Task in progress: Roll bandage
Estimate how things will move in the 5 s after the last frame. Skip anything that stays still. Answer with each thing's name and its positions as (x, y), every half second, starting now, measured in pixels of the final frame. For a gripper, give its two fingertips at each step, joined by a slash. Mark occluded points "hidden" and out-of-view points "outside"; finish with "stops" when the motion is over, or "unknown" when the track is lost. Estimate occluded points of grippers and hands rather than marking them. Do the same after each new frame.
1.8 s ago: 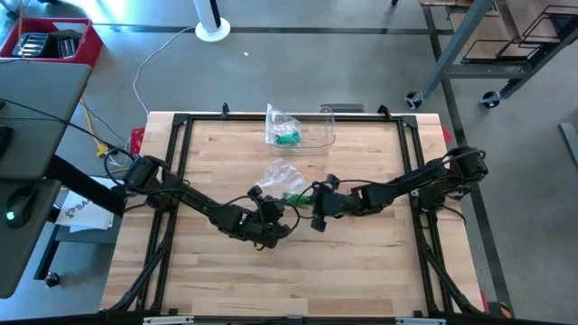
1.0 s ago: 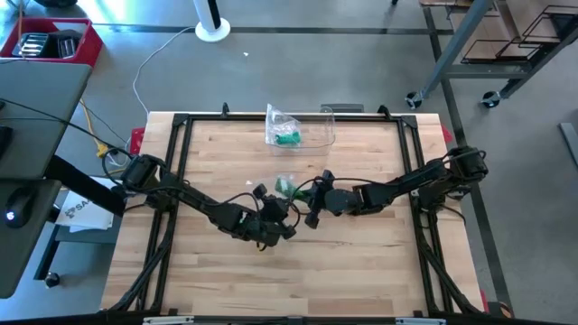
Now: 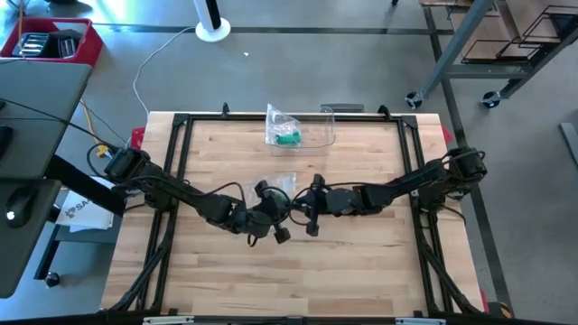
green bandage roll: (279, 199) (279, 199) (286, 207) (290, 204) (290, 204) (286, 209) (287, 210) (285, 209) (294, 213) (294, 215) (288, 215)
clear plastic bag: (273, 190) (279, 190) (292, 199) (297, 200) (293, 198) (293, 206) (292, 208) (290, 205) (294, 208) stops
robot's left gripper: (295, 204)/(295, 204) (286, 204)/(286, 204) (282, 203)/(282, 203) (286, 198)/(286, 198) (291, 203)/(291, 203) (283, 206)/(283, 206) (283, 207)/(283, 207) (283, 202)/(284, 204) (295, 193)/(298, 205) (308, 200)/(309, 207) (305, 206)/(305, 208)
robot's right gripper: (289, 204)/(289, 202) (290, 207)/(291, 198) (303, 218)/(302, 206) (292, 227)/(291, 221) (292, 202)/(292, 201) (308, 202)/(308, 199) (309, 209)/(307, 198) (310, 200)/(310, 200) (310, 197)/(310, 197) (308, 203)/(308, 203) (311, 204)/(311, 204)

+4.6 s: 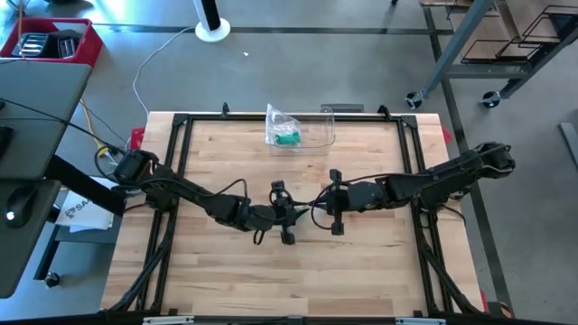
green bandage roll: (294, 215) (287, 215) (287, 216) (285, 217) (277, 217) (275, 218) (276, 218) (278, 218) (285, 215) (294, 211) (295, 207)
clear plastic bag: (294, 210) (291, 211) (290, 213) (288, 214) (284, 215) (283, 215) (283, 215) (284, 214) (290, 212) (297, 208) (299, 204)
robot's left gripper: (308, 203)/(309, 207) (305, 207)/(305, 208) (305, 209)/(306, 210) (305, 209)/(305, 211) (294, 212)/(295, 214) (294, 213)/(294, 215) (294, 214)/(294, 215) (285, 214)/(285, 217) (275, 215)/(275, 218) (269, 207)/(270, 215) (298, 206)/(299, 216)
robot's right gripper: (308, 203)/(308, 203) (310, 205)/(310, 205) (309, 214)/(308, 204) (305, 214)/(304, 213) (308, 211)/(308, 211) (299, 219)/(298, 212) (294, 217)/(294, 217) (299, 210)/(299, 210) (314, 204)/(314, 204) stops

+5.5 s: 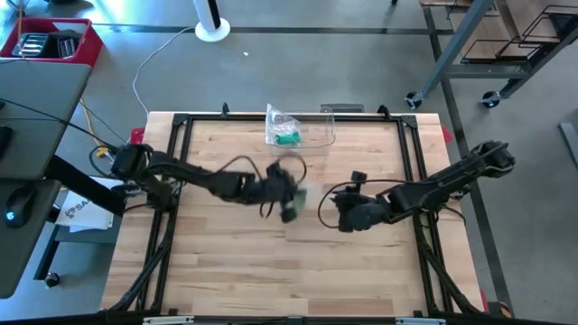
green bandage roll: (296, 202) (303, 163) (307, 132) stops
clear plastic bag: (301, 199) (305, 156) (306, 122) (301, 122) stops
robot's left gripper: (300, 193)/(300, 193) (304, 115)/(304, 115) (302, 117)/(303, 118) (267, 106)/(274, 111) (236, 143)/(238, 145) (236, 171)/(236, 173) (235, 174)/(235, 176) (231, 180)/(231, 180) (226, 181)/(226, 181) (228, 185)/(228, 185) (229, 186)/(229, 186)
robot's right gripper: (328, 198)/(329, 194) (341, 203)/(342, 198) (341, 204)/(343, 198) (342, 206)/(344, 200) (364, 192)/(365, 190) (359, 195)/(359, 195) (363, 186)/(363, 186) (369, 199)/(369, 199) (369, 201)/(369, 201) (363, 185)/(363, 185) (359, 178)/(359, 178)

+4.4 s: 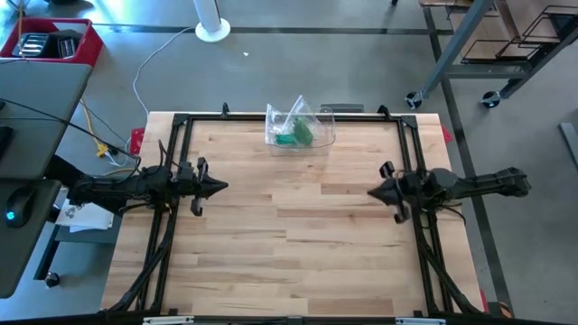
robot's right gripper: (368, 196)/(368, 196) (360, 177)/(360, 177) (359, 179)/(359, 179) (364, 180)/(364, 180) (364, 193)/(364, 193) stops

